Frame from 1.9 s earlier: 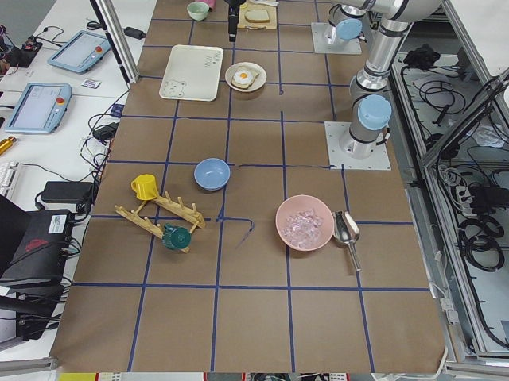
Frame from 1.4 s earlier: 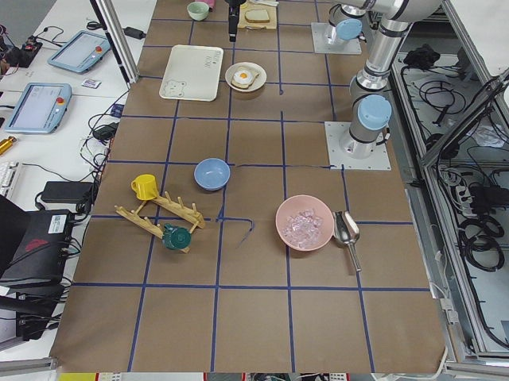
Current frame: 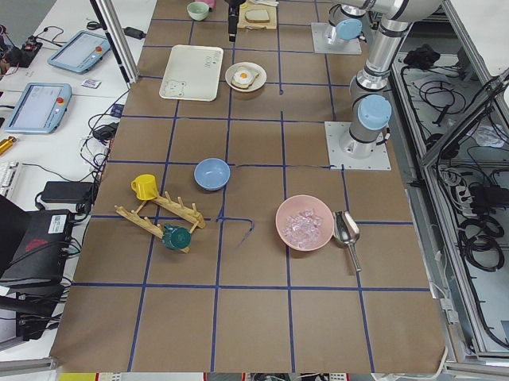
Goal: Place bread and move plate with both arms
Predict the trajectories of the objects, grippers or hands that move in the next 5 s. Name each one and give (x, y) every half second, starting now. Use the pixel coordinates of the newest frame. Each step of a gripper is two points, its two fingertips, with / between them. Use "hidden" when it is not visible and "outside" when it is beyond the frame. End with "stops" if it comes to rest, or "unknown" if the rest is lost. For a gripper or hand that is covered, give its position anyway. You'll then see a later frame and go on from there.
robot's right gripper: outside outside outside outside outside (243, 1)/outside (248, 11)/(249, 2) (250, 15)/(252, 7) (251, 17)/(252, 9) stops

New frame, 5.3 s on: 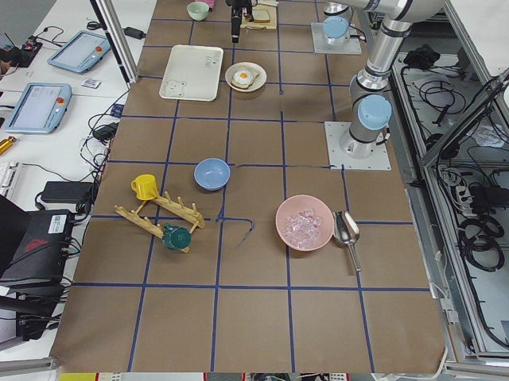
plain bread slice: (258, 15) (258, 12) (257, 11) (254, 16) (251, 45) (249, 61) (249, 65) (248, 69) (245, 70) (243, 72) (241, 73)
robot's left gripper: (235, 44)/(236, 27) (235, 44)/(236, 27) (235, 44)/(236, 27) (235, 44)/(236, 27) (235, 44)/(236, 27) (235, 44)/(236, 27) (235, 44)/(236, 27) (233, 46)/(235, 30) (231, 49)/(232, 32) (232, 50)/(233, 33) (236, 62)/(237, 46)
robot's right gripper: (252, 16)/(252, 15) (252, 12)/(252, 11) outside (246, 6)/(246, 5) (245, 37)/(245, 37) (242, 55)/(242, 55) (242, 61)/(243, 60) (239, 64)/(239, 64) (234, 68)/(235, 66) (232, 69)/(239, 61) (229, 49)/(234, 38)

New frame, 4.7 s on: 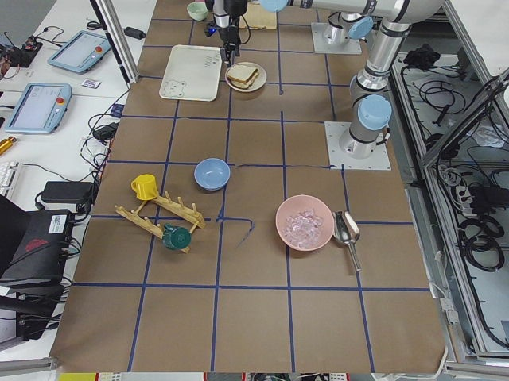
plain bread slice: (242, 73) (241, 73) (240, 73) (240, 73) (241, 73) (241, 73) (239, 71) (236, 68) (233, 66) (222, 61) (211, 62)
round cream plate: (246, 77) (246, 77) (246, 77) (246, 77) (246, 77) (246, 77) (244, 75) (241, 72) (238, 70) (227, 65) (216, 66)
bread slice with fried egg: (245, 77) (245, 77) (245, 77) (245, 77) (245, 77) (245, 77) (243, 75) (240, 73) (237, 70) (226, 66) (215, 67)
robot's left gripper: (232, 51)/(233, 35) (239, 69)/(239, 53) (250, 87)/(247, 72) (257, 95)/(252, 81) (258, 99)/(253, 85) (256, 99)/(252, 88) (253, 95)/(253, 93) (250, 92)/(250, 91) (244, 82)/(244, 82) (231, 79)/(231, 79) (208, 80)/(208, 80)
robot's right gripper: (231, 66)/(238, 55) (230, 39)/(232, 28) (238, 6)/outside outside outside outside outside outside outside stops

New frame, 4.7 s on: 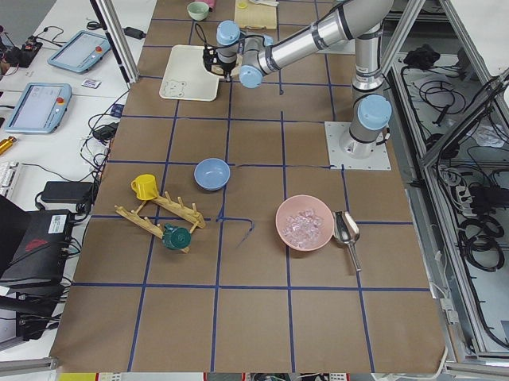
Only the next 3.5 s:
plain bread slice: (219, 60) (208, 63) (197, 67) (192, 68) stops
round cream plate: (224, 64) (212, 67) (201, 71) (195, 73) stops
bread slice with fried egg: (223, 64) (211, 68) (200, 73) (195, 75) stops
robot's left gripper: (224, 78)/(224, 77) (203, 82)/(203, 82) (198, 87)/(197, 86) (198, 90)/(197, 85) (206, 84)/(203, 67) (233, 68)/(231, 51) (252, 51)/(252, 34) (241, 48)/(242, 32)

